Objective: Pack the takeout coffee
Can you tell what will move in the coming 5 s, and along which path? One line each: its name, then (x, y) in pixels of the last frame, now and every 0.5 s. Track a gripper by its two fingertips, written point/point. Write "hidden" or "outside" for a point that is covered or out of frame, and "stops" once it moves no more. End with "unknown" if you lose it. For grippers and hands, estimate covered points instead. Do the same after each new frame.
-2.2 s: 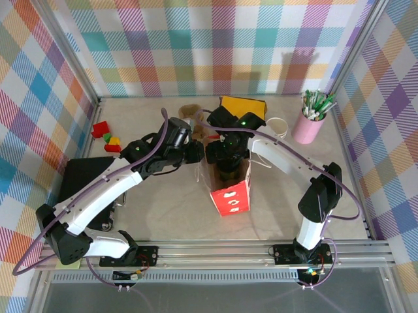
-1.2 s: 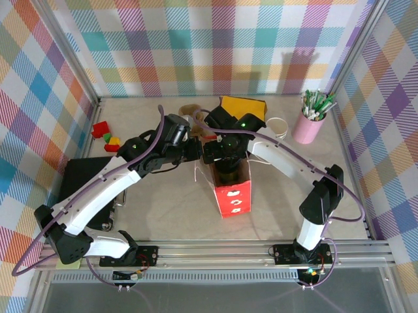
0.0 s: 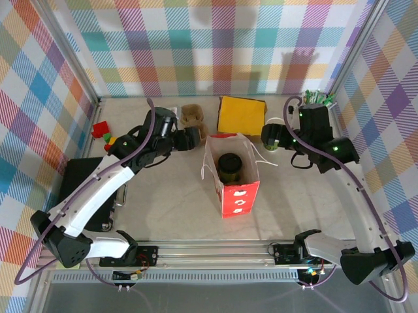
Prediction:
red paper bag: (231, 175) (231, 175) (230, 174) (226, 175) (219, 176) stops
robot's left gripper: (180, 136)/(196, 135) (192, 125)/(210, 127) (201, 142)/(215, 145) (204, 145)/(206, 146) (201, 141)/(207, 143) (198, 123)/(211, 126) (168, 103)/(185, 104) (164, 116)/(180, 116) (166, 121)/(182, 120) stops
robot's right gripper: (265, 132)/(289, 135) (272, 118)/(295, 125) (266, 113)/(287, 121) (276, 107)/(297, 115) (286, 97)/(307, 107) (304, 96)/(325, 106) (314, 89)/(330, 97) (310, 95)/(323, 102) (310, 97)/(320, 102) (313, 94)/(317, 97) (316, 93)/(317, 93)

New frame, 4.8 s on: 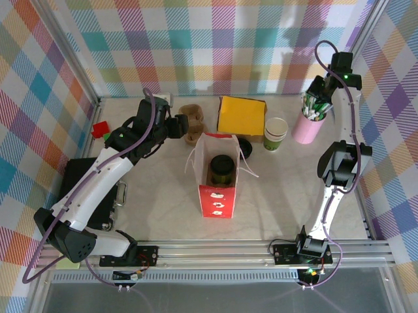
white wrapped straw: (314, 113) (316, 108) (323, 95) (302, 90) (281, 85) (244, 119) (216, 158) hidden hidden hidden hidden
robot's left gripper: (168, 120)/(183, 120) (169, 121)/(184, 120) (171, 121)/(185, 121) (171, 121)/(185, 121) (172, 124)/(185, 123) (169, 127)/(183, 126) (170, 129)/(183, 128) (170, 132)/(184, 130) (169, 132)/(183, 131) stops
robot's right gripper: (316, 93)/(316, 94) (321, 86)/(322, 87) (335, 67)/(336, 67) (337, 56)/(338, 56) (298, 60)/(299, 60) (255, 91)/(256, 91) (218, 132)/(218, 132) (205, 155)/(212, 152) (230, 100)/(246, 98) (231, 104)/(246, 103) (234, 114)/(248, 113)

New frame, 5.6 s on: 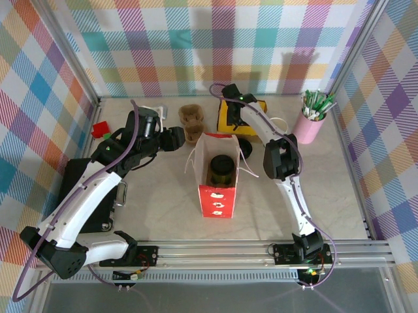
yellow napkin: (242, 116) (241, 116) (241, 112) (238, 92) (234, 63) (217, 74) (212, 128) (216, 152) (220, 163) (220, 167) (219, 167)
robot's left gripper: (168, 134)/(181, 133) (168, 136)/(181, 135) (168, 137)/(181, 136) (168, 137)/(181, 136) (167, 137)/(181, 136) (168, 138)/(180, 136) (169, 151)/(180, 150) (173, 156)/(184, 155) stops
robot's right gripper: (234, 122)/(247, 122) (233, 126)/(243, 126) (235, 123)/(239, 123) (238, 105)/(239, 105) (238, 67)/(238, 67) (221, 72)/(222, 73) (214, 132)/(214, 133) (218, 157)/(218, 157) (217, 164)/(217, 164) (216, 166)/(219, 166) (210, 160)/(220, 159)

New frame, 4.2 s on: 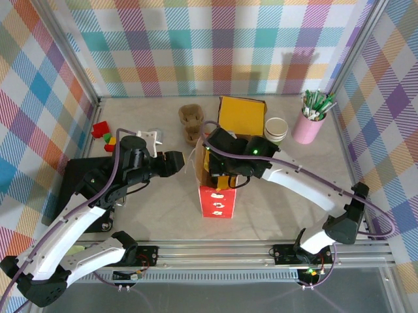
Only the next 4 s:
robot's left gripper: (173, 157)/(184, 157) (173, 159)/(183, 158) (171, 158)/(182, 158) (171, 158)/(182, 157) (169, 158)/(180, 158) (168, 157)/(179, 157) (138, 142)/(157, 140) (110, 162)/(136, 154) (120, 167)/(143, 161)
robot's right gripper: (217, 165)/(218, 165) (214, 167)/(221, 166) (211, 157)/(220, 156) (200, 166)/(207, 165) (211, 172)/(217, 172) (204, 159)/(213, 157) (246, 138)/(264, 136) (281, 163)/(308, 165) (279, 166)/(302, 167)

